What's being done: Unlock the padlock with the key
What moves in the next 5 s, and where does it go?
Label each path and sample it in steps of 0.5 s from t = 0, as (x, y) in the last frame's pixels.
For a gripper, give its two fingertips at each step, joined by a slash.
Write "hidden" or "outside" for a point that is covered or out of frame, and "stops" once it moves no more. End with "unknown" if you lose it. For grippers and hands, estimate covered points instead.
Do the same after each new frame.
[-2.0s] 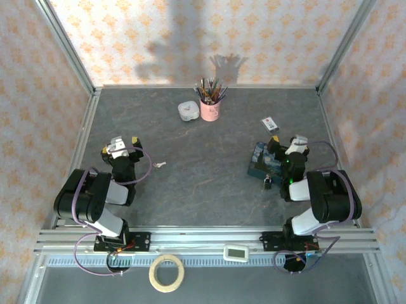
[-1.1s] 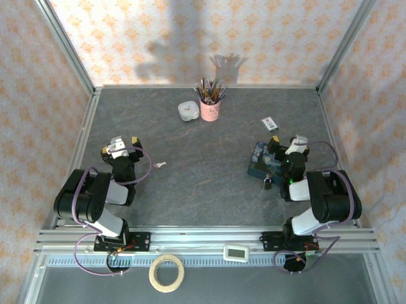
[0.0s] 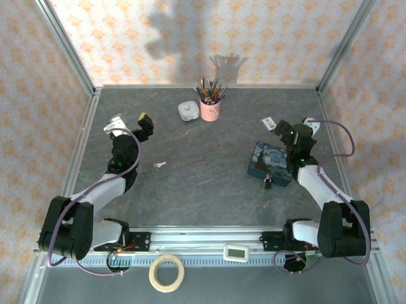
blue Starry Night tin box: (271, 164) (268, 164) (243, 157) (219, 144) (213, 140) stops
small black padlock: (267, 183) (265, 183) (243, 176) (222, 162) (215, 157) (215, 157) (215, 157) hidden hidden hidden hidden
small silver key on ring: (159, 165) (159, 165) (159, 165) (159, 165) (159, 165) (165, 169) (173, 175) hidden hidden (191, 189) (193, 176)
robot's left gripper: (123, 123)/(143, 114) (142, 133)/(159, 124) (140, 132)/(156, 122) (140, 145)/(157, 135) (145, 154)/(160, 147) (159, 159)/(165, 156) (184, 174)/(190, 172) (151, 149)/(158, 141) (145, 150)/(153, 142) (143, 153)/(150, 145) (155, 153)/(161, 146)
robot's right gripper: (286, 123)/(305, 135) (277, 153)/(294, 164) (252, 154)/(265, 160) (226, 134)/(238, 139) (221, 130)/(238, 136) (225, 128)/(245, 131) (225, 137)/(243, 139) (193, 169)/(207, 165) (184, 184)/(190, 179) (187, 182)/(188, 181) (197, 173)/(197, 173)

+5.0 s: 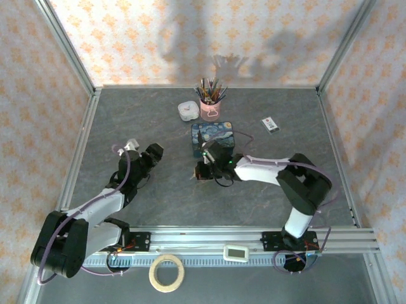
small silver key on ring: (193, 176) (193, 164) (193, 152) (193, 151) (202, 137) (201, 144) (201, 144) (201, 144) (201, 142) (199, 139) (197, 137)
robot's left gripper: (154, 153)/(160, 146) (180, 154)/(184, 149) (187, 149)/(190, 145) (189, 145)/(189, 145) (197, 131)/(197, 131) (201, 139)/(201, 139) (202, 137)/(202, 137) (193, 130)/(200, 133) (186, 134)/(194, 129) (190, 133)/(193, 127) (195, 134)/(197, 128)
robot's right gripper: (197, 173)/(197, 173) (196, 151)/(196, 151) (196, 148)/(196, 148) (196, 147)/(199, 148) (209, 134)/(214, 133) (203, 143)/(205, 141) (203, 145)/(204, 143) (204, 143)/(204, 143) (201, 140)/(201, 140) (202, 137)/(202, 137) (201, 136)/(201, 136)

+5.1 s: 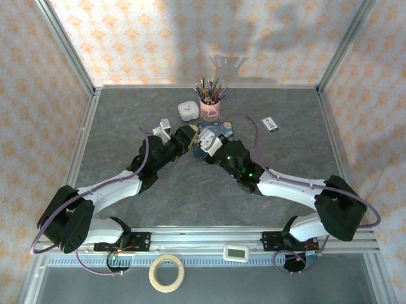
small silver key on ring: (197, 136) (196, 137) (196, 136) (196, 133) (196, 134) (197, 134) (197, 135) (200, 136) (209, 137) (220, 139) (241, 146)
robot's left gripper: (195, 134)/(197, 128) (195, 131)/(195, 131) (191, 125)/(191, 125) (195, 119)/(195, 119) (193, 119)/(193, 119) (194, 121)/(194, 121) (197, 123)/(197, 123) (197, 122)/(197, 122) (172, 122)/(180, 120) (189, 152)/(200, 147) (208, 161)/(218, 158)
robot's right gripper: (201, 136)/(201, 136) (201, 137)/(201, 137) (203, 136)/(211, 129) (202, 130)/(207, 128) (199, 130)/(201, 128) (201, 130)/(202, 127) (199, 133)/(200, 131) (198, 134)/(198, 134) (201, 136)/(201, 136) (223, 139)/(223, 139) (245, 149)/(245, 149)

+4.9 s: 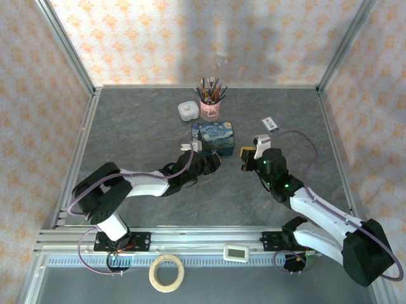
blue Starry Night tin box: (213, 140) (213, 140) (213, 138) (202, 141) (193, 140) stops
small black padlock: (215, 157) (216, 157) (217, 156) (213, 158) (204, 158) stops
small silver key on ring: (241, 146) (243, 146) (240, 146) (233, 151) (219, 164) (215, 165) (213, 164) stops
robot's left gripper: (207, 161)/(218, 158) (209, 160)/(217, 158) (216, 155)/(219, 154) (211, 158)/(212, 158) (203, 157)/(203, 157) stops
robot's right gripper: (244, 149)/(244, 149) (245, 148)/(245, 148) (244, 150)/(244, 150) (237, 153)/(237, 153) (222, 166)/(222, 166) (217, 167)/(217, 167) (214, 166)/(214, 166) stops

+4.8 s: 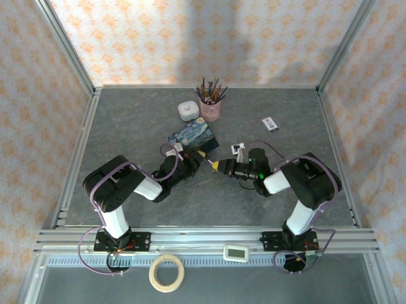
blue Starry Night tin box: (193, 138) (194, 137) (193, 137) (193, 136) (192, 136) (191, 136) (195, 137) (198, 139) (198, 141) (199, 142) (201, 145)
small black padlock: (204, 156) (205, 156) (204, 154) (204, 153) (203, 153) (202, 153) (201, 150) (200, 147) (200, 148) (201, 156) (202, 161)
small silver key on ring: (212, 163) (211, 163) (209, 162) (208, 160) (207, 160) (206, 160) (206, 157) (206, 154) (206, 154) (207, 161) (209, 167)
robot's left gripper: (204, 155)/(204, 154) (204, 155)/(205, 155) (204, 153)/(204, 152) (203, 152)/(203, 152) (203, 153)/(203, 153) (202, 153)/(202, 153) (201, 150)/(201, 150) (201, 147)/(201, 147) (201, 147)/(201, 147) (201, 156)/(201, 155) (203, 160)/(203, 160)
robot's right gripper: (214, 165)/(214, 165) (213, 166)/(213, 166) (212, 163)/(212, 163) (210, 161)/(210, 161) (209, 160)/(209, 160) (208, 160)/(208, 160) (207, 157)/(207, 157) (207, 154)/(207, 154) (207, 154)/(207, 154) (209, 156)/(209, 161) (222, 150)/(227, 152)

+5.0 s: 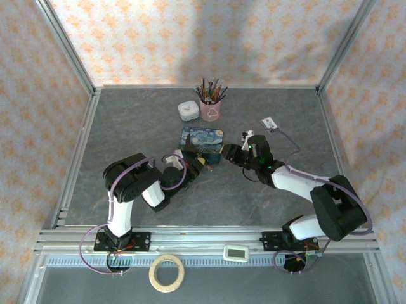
robot's left gripper: (203, 160)/(203, 160) (203, 164)/(205, 162) (183, 160)/(187, 153) (159, 151)/(165, 142) (162, 154)/(168, 145) (163, 154)/(169, 145) (164, 154)/(169, 145) (171, 154)/(175, 148) (193, 161)/(195, 158) (197, 161)/(199, 158) (198, 159)/(200, 157)
robot's right gripper: (222, 150)/(227, 152) (224, 154)/(231, 156) (199, 160)/(210, 157) (198, 170)/(210, 164) (201, 170)/(210, 164) (204, 168)/(209, 164) (206, 166)/(208, 165) (203, 169)/(204, 168) stops

